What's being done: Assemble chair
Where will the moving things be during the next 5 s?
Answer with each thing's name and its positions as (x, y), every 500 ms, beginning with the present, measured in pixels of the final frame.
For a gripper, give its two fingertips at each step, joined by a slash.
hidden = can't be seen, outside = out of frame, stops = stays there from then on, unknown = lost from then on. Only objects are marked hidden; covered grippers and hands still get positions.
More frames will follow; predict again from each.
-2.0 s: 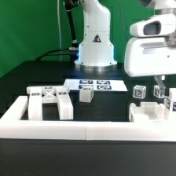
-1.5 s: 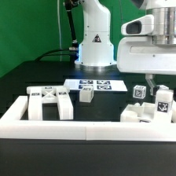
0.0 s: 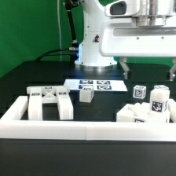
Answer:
white chair leg: (87, 94) (87, 94) (87, 94) (87, 94) (87, 94) (87, 94) (87, 94) (87, 94) (87, 94) (87, 93) (96, 82)
gripper: (134, 78)/(167, 80) (87, 77)/(116, 78) (79, 79)/(107, 80) (65, 82)/(91, 84) (71, 82)/(95, 83) (73, 82)/(97, 84) (74, 88)/(98, 89) (75, 91)/(99, 93) (78, 93)/(95, 94) (81, 93)/(91, 93) (94, 77)/(105, 78)

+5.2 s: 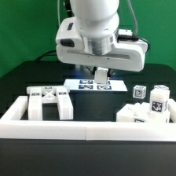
white chair leg: (101, 75) (106, 75) (118, 73) (125, 78) (130, 81) (131, 85) (130, 90) (130, 94) (128, 96) (126, 97) (125, 97)
white chair seat: (143, 115) (143, 115) (143, 115) (143, 115) (143, 115) (143, 115) (143, 115) (143, 115) (141, 115) (140, 115) (139, 115)
white chair leg: (159, 106) (159, 106) (159, 106) (159, 106) (159, 106) (159, 106) (159, 106) (159, 105) (156, 105) (154, 105) (153, 105)
gripper: (96, 75)/(107, 76) (103, 72)/(115, 73) (110, 68)/(122, 69) (120, 71)/(133, 71) (123, 71)/(136, 72) (125, 76)/(139, 77) (125, 78)/(139, 79) (124, 84)/(138, 85) (122, 87)/(136, 88) (122, 87)/(135, 88) (119, 87)/(133, 89)

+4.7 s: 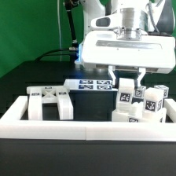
white chair leg: (125, 97) (126, 97) (126, 97) (126, 97) (126, 97) (126, 97) (124, 97) (124, 97) (127, 97) (131, 98) (135, 98)
white chair seat: (139, 115) (139, 115) (139, 115) (139, 115) (139, 115) (139, 115) (139, 115) (140, 115) (144, 115) (148, 115) (152, 115)
white chair leg: (153, 105) (153, 105) (153, 105) (153, 105) (153, 105) (153, 105) (153, 105) (155, 105) (160, 105) (166, 105) (172, 105)
gripper: (119, 87)/(133, 88) (117, 88)/(134, 90) (109, 86)/(139, 89) (108, 75)/(140, 78) (110, 81)/(141, 82) (110, 83)/(141, 83) (107, 84)/(138, 84) (115, 84)/(129, 84) (117, 83)/(131, 84) (125, 83)/(137, 86) (133, 84)/(140, 87)

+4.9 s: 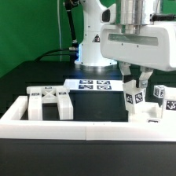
white chair leg: (134, 98) (138, 99) (140, 100) (140, 100) (140, 100) (140, 100) (138, 100) (141, 101) (143, 102) stops
white chair leg: (171, 105) (174, 105) (174, 105) (174, 105) (174, 105) (174, 105) (174, 105) (174, 106) stops
gripper: (131, 84)/(140, 86) (139, 85)/(144, 87) (133, 83)/(149, 90) (126, 85)/(154, 89) (122, 87)/(154, 88) (128, 87)/(148, 88) (131, 88)/(145, 89) (138, 88)/(146, 91) (142, 89)/(146, 92) (135, 88)/(157, 93) (129, 91)/(159, 93)

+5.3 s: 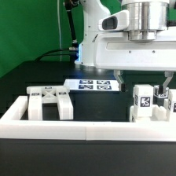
gripper: (127, 91)/(159, 93) (132, 92)/(153, 92) (135, 92)/(150, 93) (137, 92)/(147, 94) (140, 91)/(147, 94) (134, 90)/(157, 94) (128, 92)/(160, 93) (126, 92)/(159, 93) (134, 92)/(149, 93) (136, 92)/(149, 94) (139, 92)/(147, 94)

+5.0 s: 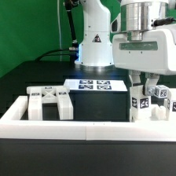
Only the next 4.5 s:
white chair leg: (141, 103) (142, 104) (142, 104) (142, 104) (142, 104) (141, 104) (142, 104) (144, 105) stops
gripper: (139, 92)/(147, 94) (136, 90)/(154, 94) (129, 90)/(159, 93) (125, 91)/(158, 92) (127, 91)/(155, 91) (134, 91)/(148, 91) (135, 90)/(148, 92) (142, 91)/(149, 93) (139, 90)/(152, 93) (129, 90)/(160, 93)

